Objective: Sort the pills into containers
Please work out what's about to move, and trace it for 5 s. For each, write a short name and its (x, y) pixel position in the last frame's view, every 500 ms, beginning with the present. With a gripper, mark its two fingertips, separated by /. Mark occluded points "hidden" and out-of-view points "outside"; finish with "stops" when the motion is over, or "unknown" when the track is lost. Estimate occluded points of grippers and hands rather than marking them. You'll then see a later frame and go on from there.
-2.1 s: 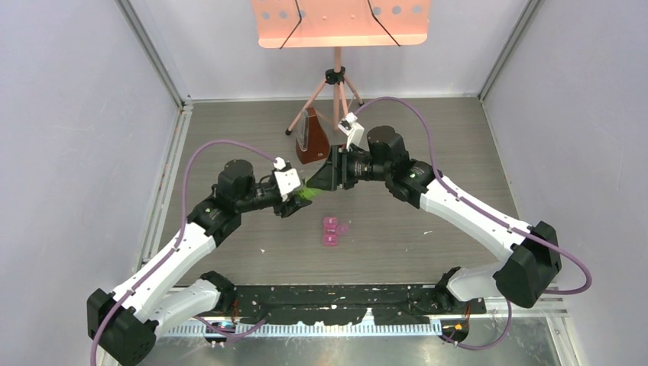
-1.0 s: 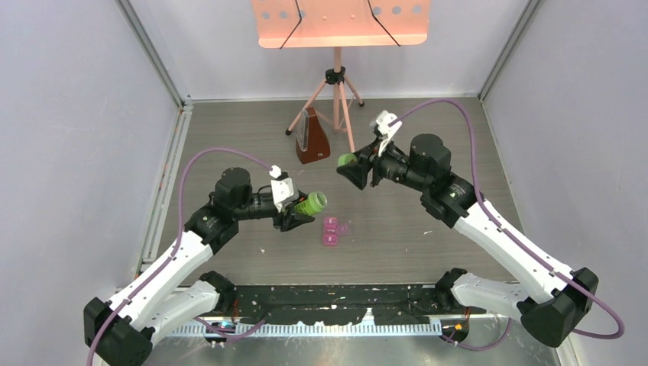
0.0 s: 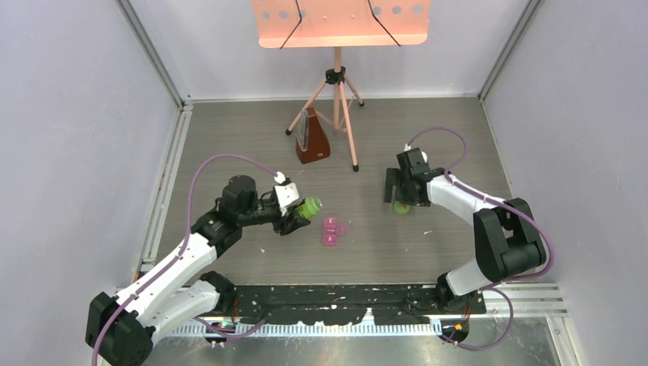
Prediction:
green pill bottle: (307, 209) (306, 210) (306, 211) (306, 212) (314, 223) (321, 228) (329, 231) (331, 232) (333, 232) (329, 232) (327, 231)
pink pill organizer: (332, 232) (332, 232) (332, 232) (331, 233) (343, 234) stops
left gripper: (311, 221)/(305, 201) (310, 222)/(304, 202) (310, 223)/(304, 203) (310, 224)/(304, 204) (317, 236)/(312, 214) (322, 241)/(320, 219) (328, 244)/(330, 221) (329, 244)/(333, 221) (332, 243)/(335, 221) (332, 241)/(332, 220) (333, 241)/(330, 219)
right gripper: (386, 201)/(410, 204) (352, 207)/(370, 206) (336, 228)/(351, 228) (340, 228)/(351, 225) (351, 228)/(360, 224) (350, 223)/(364, 220) (369, 205)/(386, 206) (374, 208)/(391, 210) (377, 208)/(394, 210) (379, 209)/(396, 212) (380, 212)/(397, 216)

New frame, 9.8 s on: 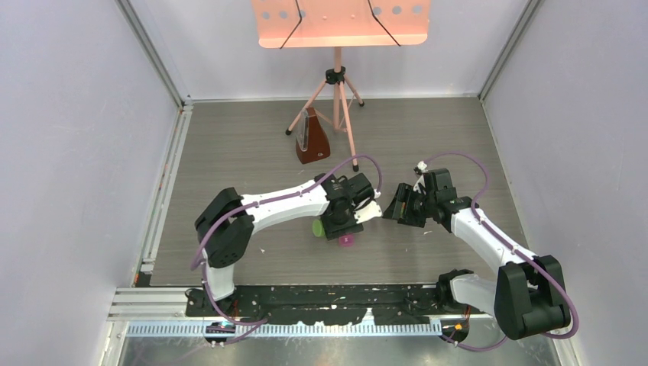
left gripper: (335, 239)/(331, 217) (335, 240)/(331, 219) (335, 242)/(331, 219) (336, 242)/(332, 219) (336, 242)/(333, 219) (334, 244)/(330, 222) (331, 246)/(327, 224) (331, 246)/(327, 224) (328, 248)/(324, 226) (323, 250)/(319, 228) (331, 231)/(321, 210)

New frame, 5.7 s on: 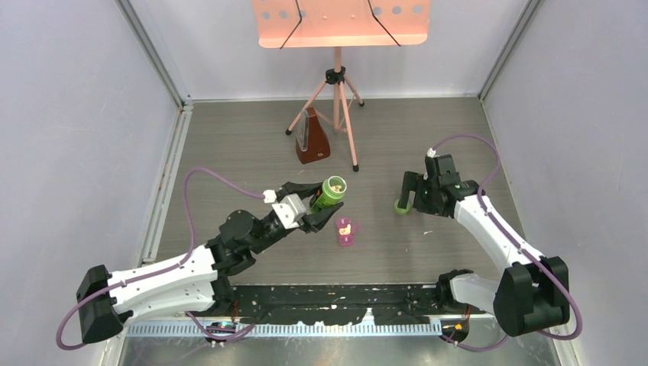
green pill bottle: (328, 193) (334, 197) (334, 202) (332, 204) (331, 205) (330, 207) (323, 202) (327, 204) (329, 204) (329, 206) (329, 211)
green bottle cap: (402, 206) (402, 206) (402, 206) (402, 206) (402, 206) (400, 201) (371, 166) (352, 183) (344, 194) (343, 199) (342, 204)
left gripper: (342, 204)/(323, 184) (350, 208)/(327, 187) (348, 213)/(326, 194) (346, 215)/(325, 196) (344, 217)/(324, 198) (342, 218)/(323, 199) (337, 213)/(317, 193) (338, 215)/(322, 194) (338, 217)/(325, 195) (337, 220)/(325, 197) (337, 225)/(326, 200)
right gripper: (399, 207)/(416, 209) (396, 206)/(415, 208) (391, 207)/(413, 207) (390, 208)/(412, 208) (391, 209)/(411, 209) (392, 204)/(409, 203) (365, 177)/(378, 162) (349, 195)/(359, 177) (342, 206)/(352, 186) (339, 211)/(349, 190) (341, 216)/(347, 194)

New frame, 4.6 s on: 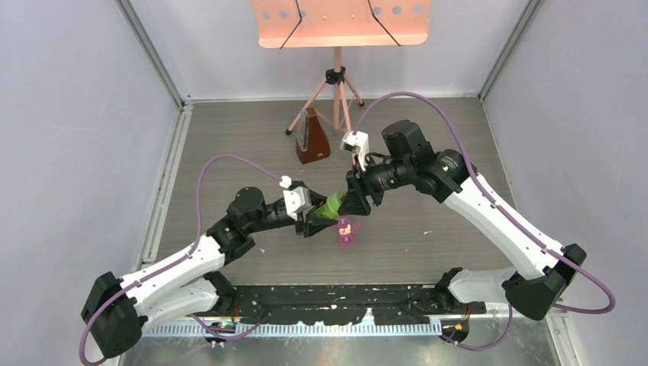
green pill bottle: (329, 207) (329, 212) (330, 217) (328, 212) (324, 203) (320, 203) (319, 213) (317, 218) (315, 218) (314, 215) (316, 210)
green bottle cap: (342, 200) (342, 206) (344, 212) (339, 206) (332, 198) (328, 199) (329, 209) (328, 215) (326, 215) (324, 211) (325, 205)
left gripper: (337, 221)/(325, 197) (336, 226)/(327, 201) (336, 232)/(328, 206) (334, 226)/(325, 202) (331, 213)/(319, 195) (326, 214)/(313, 193) (324, 225)/(315, 202) (323, 231)/(316, 206) (323, 231)/(315, 206) (322, 227)/(314, 203) (322, 218)/(313, 200)
right gripper: (339, 212)/(348, 191) (342, 218)/(347, 196) (344, 224)/(347, 200) (339, 218)/(341, 195) (322, 197)/(342, 193) (324, 184)/(341, 190) (330, 207)/(353, 213) (330, 220)/(354, 222) (325, 221)/(350, 223) (322, 217)/(337, 216) (316, 203)/(334, 201)

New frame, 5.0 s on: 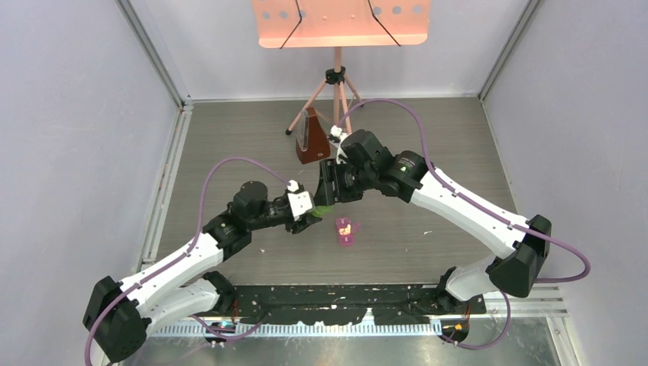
green bottle cap: (325, 205) (318, 195) (322, 201) (323, 204) (321, 203) (328, 194) (334, 199) (331, 204) (329, 199) (326, 194) (325, 191)
left gripper: (322, 218)/(313, 200) (318, 205)/(307, 190) (324, 214)/(313, 194) (326, 217)/(315, 196) (323, 215)/(313, 197) (331, 208)/(317, 190) (333, 215)/(320, 191) (333, 220)/(320, 195) (331, 215)/(318, 193) (329, 210)/(316, 190) (330, 208)/(315, 189)
right gripper: (316, 203)/(334, 201) (312, 190)/(338, 195) (321, 204)/(345, 212) (323, 209)/(343, 215) (320, 206)/(335, 206) (319, 196)/(341, 194) (327, 194)/(350, 201) (329, 211)/(352, 216) (323, 202)/(341, 202) (317, 197)/(335, 197) (318, 199)/(335, 197)

